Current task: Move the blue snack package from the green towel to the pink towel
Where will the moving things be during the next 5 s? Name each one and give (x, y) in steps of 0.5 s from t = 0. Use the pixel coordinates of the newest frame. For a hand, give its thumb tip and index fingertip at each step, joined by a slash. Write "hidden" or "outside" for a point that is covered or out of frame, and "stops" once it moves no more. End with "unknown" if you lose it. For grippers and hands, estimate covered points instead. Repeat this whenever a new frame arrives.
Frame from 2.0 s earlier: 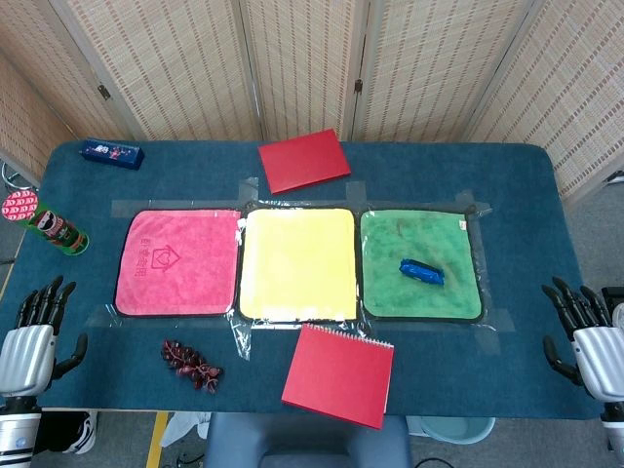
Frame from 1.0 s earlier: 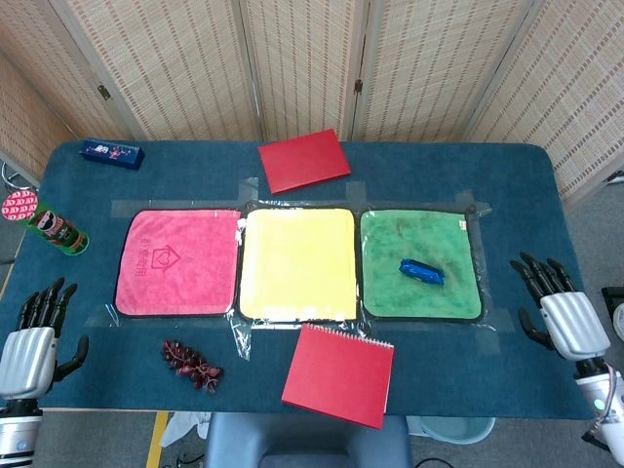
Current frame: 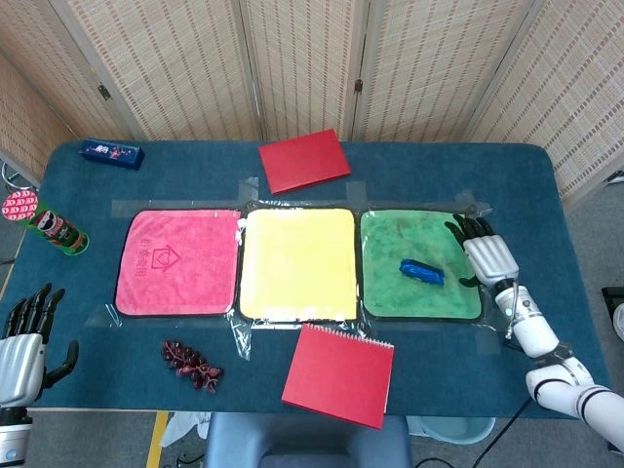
blue snack package: (422, 272) (405, 271) (367, 272) (342, 277) (344, 279) (333, 281) (298, 281) (284, 281) stops
left robot hand: (75, 341)/(63, 290) (71, 343)/(58, 290) (66, 345)/(52, 292) (62, 346)/(49, 293) (65, 347)/(51, 294) (57, 350)/(43, 297) (48, 353)/(31, 300) (46, 353)/(30, 300) (92, 331)/(91, 280) (158, 317)/(185, 277) (228, 317)/(269, 292)
right robot hand: (460, 280)/(446, 222) (428, 272)/(409, 218) (385, 269)/(357, 218) (360, 275)/(325, 225) (374, 279)/(343, 232) (348, 280)/(316, 240) (311, 280)/(278, 240) (294, 279)/(261, 237) (349, 271)/(309, 225) (466, 285)/(437, 225) (525, 323)/(515, 254)

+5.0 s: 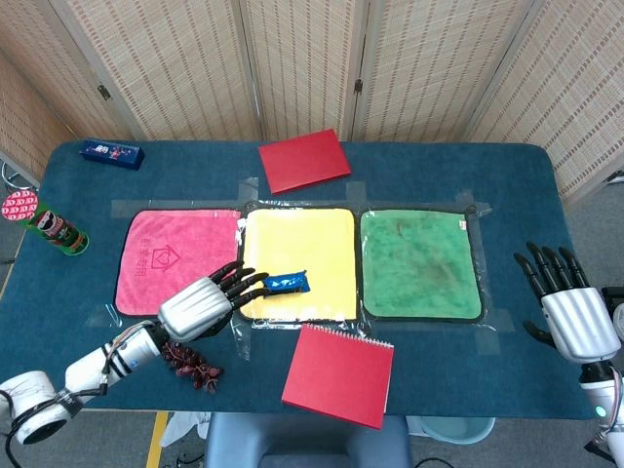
blue snack package: (286, 284) (286, 284) (286, 284) (286, 284) hidden (238, 285) (222, 281) (222, 280) (216, 274) (197, 264) (194, 265)
left robot hand: (228, 317)/(269, 292) (274, 321)/(315, 304) (284, 316)/(321, 302) (290, 311)/(321, 297) (282, 304)/(300, 289) (243, 292)/(258, 270) (217, 275)/(229, 257) (230, 295)/(246, 277) (228, 302)/(243, 290) (205, 283)/(219, 266) (178, 268)/(200, 233)
right robot hand: (525, 323)/(515, 254) (532, 327)/(524, 259) (533, 331)/(526, 263) (533, 334)/(527, 265) (531, 335)/(526, 266) (529, 335)/(525, 266) (527, 334)/(524, 266) (525, 334)/(521, 266) (523, 334)/(520, 266) (524, 335)/(521, 266) (533, 339)/(533, 267)

